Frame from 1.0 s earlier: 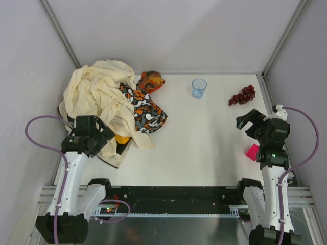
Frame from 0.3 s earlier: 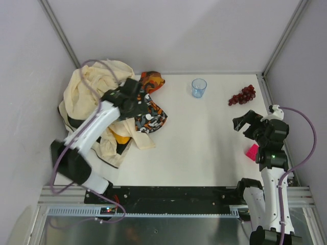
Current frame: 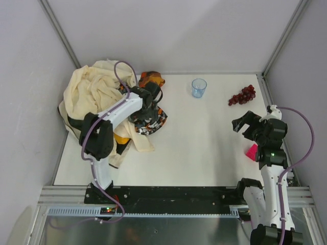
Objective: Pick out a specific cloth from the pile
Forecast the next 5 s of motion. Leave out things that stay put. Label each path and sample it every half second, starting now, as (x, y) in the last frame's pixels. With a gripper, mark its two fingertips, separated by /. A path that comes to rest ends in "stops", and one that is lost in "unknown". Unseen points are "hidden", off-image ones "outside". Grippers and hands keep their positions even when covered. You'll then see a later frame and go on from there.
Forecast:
yellow cloth: (117, 130) (115, 131) (112, 116) (113, 109) (115, 110) (116, 110) (136, 111) (169, 105) (205, 107) (197, 132) (192, 143)
black, orange and white camouflage cloth: (145, 110) (137, 107) (114, 90) (107, 90) (111, 96) (112, 96) (115, 101) (119, 106) (124, 113) stops
cream cloth: (102, 105) (99, 104) (96, 108) (97, 109) (97, 108) (97, 108) (97, 109) (96, 109) (94, 107) stops
black cloth: (100, 132) (99, 132) (111, 122) (119, 118) (118, 119) (118, 119) (115, 121) (107, 122) (100, 122) stops
left gripper: (153, 120)/(143, 117) (137, 115)/(130, 112) (108, 98)/(104, 94) (97, 98)/(95, 92) (101, 105)/(99, 100) (101, 107)/(99, 103) (101, 106)/(96, 98) (104, 102)/(91, 86) (108, 103)/(96, 86) (123, 108)/(112, 87) (130, 114)/(123, 94)
right gripper: (235, 131)/(244, 137) (227, 131)/(237, 136) (181, 128)/(188, 132) (137, 114)/(141, 118) (125, 106)/(127, 109) (126, 110)/(128, 112) (147, 94)/(149, 96) (180, 66)/(182, 69) (211, 45)/(213, 48) (207, 83)/(209, 86) (200, 133)/(202, 136)

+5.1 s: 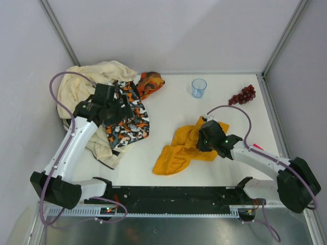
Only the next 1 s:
left gripper: (132, 116)/(125, 95) (128, 126)/(120, 105) (125, 134)/(117, 113)
right gripper: (198, 145)/(201, 149) (216, 124)/(227, 131) (245, 127)/(254, 134)

